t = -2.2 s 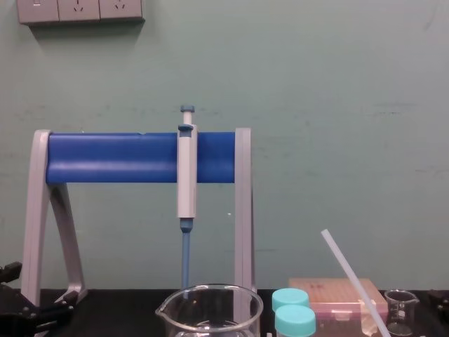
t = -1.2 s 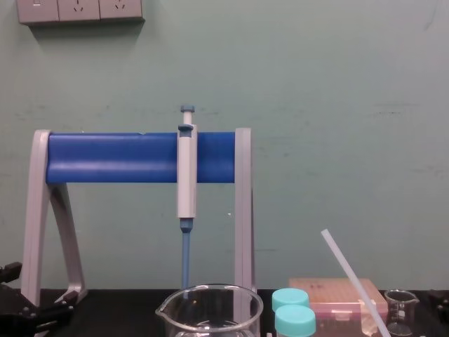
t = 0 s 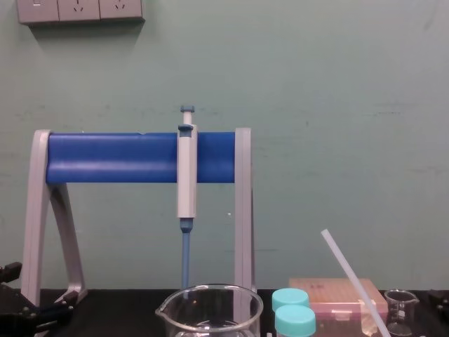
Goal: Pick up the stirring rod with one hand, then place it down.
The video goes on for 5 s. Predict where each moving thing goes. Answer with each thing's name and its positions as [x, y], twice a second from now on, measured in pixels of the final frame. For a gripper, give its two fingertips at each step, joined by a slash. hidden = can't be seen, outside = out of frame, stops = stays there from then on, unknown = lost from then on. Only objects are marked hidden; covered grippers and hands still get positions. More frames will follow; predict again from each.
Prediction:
white stirring rod: [375, 315] [375, 315] [375, 315] [375, 315] [375, 315] [375, 315] [375, 315] [375, 315] [376, 314] [378, 313] [382, 296]
right black gripper: [431, 296]/[448, 270] [429, 274]/[448, 243] [384, 226]/[428, 189] [342, 225]/[390, 187] [323, 246]/[365, 213] [313, 271]/[350, 241] [312, 276]/[347, 248] [313, 277]/[346, 249] [321, 272]/[342, 254] [328, 267]/[338, 259] [336, 246]/[342, 242]

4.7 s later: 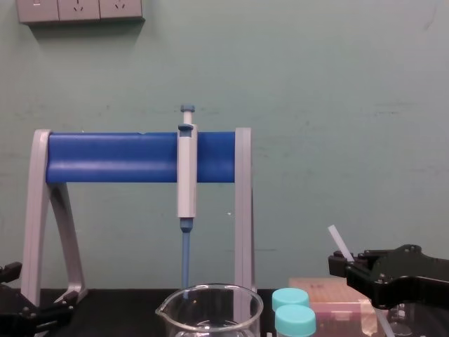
white stirring rod: [379, 312] [385, 285] [392, 221] [415, 183] [425, 211] [426, 217] stops
right black gripper: [331, 265]/[336, 261] [340, 233]/[345, 229] [354, 166]/[361, 162] [387, 126]/[395, 122] [396, 154]/[404, 151] [396, 160]/[405, 157] stops

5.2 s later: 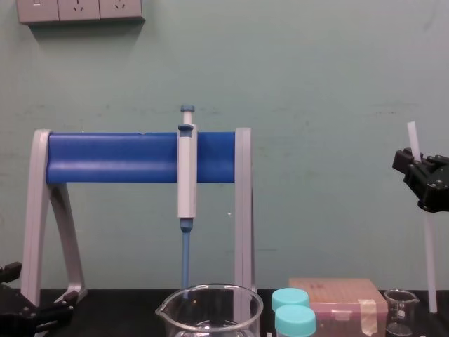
white stirring rod: [426, 217] [426, 217] [426, 217] [426, 217] [426, 217] [421, 216] [398, 219] [376, 229] [377, 238] [382, 247] [383, 261]
right black gripper: [396, 160]/[405, 157] [396, 160]/[405, 157] [396, 160]/[405, 157] [396, 160]/[405, 157] [396, 160]/[405, 157] [390, 159]/[399, 155] [365, 161]/[373, 157] [339, 169]/[347, 165] [338, 177]/[346, 173] [343, 186]/[350, 182] [343, 201]/[350, 196]

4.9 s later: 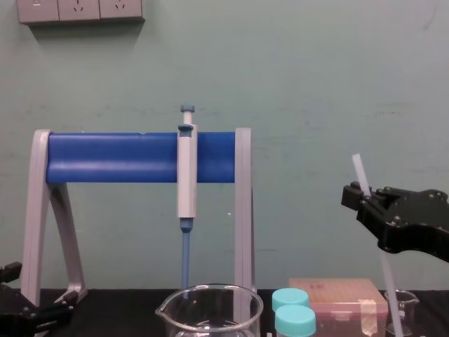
white stirring rod: [384, 256] [379, 281] [376, 291] [374, 297] [373, 302] [376, 310] [378, 315] stops
right black gripper: [344, 195]/[351, 191] [337, 223]/[344, 218] [333, 235]/[342, 228] [330, 242]/[342, 233] [326, 249]/[342, 238] [318, 255]/[349, 236] [316, 247]/[360, 222] [346, 200]/[395, 177] [403, 216]/[448, 188] [413, 245]/[448, 220] [418, 263]/[448, 239]

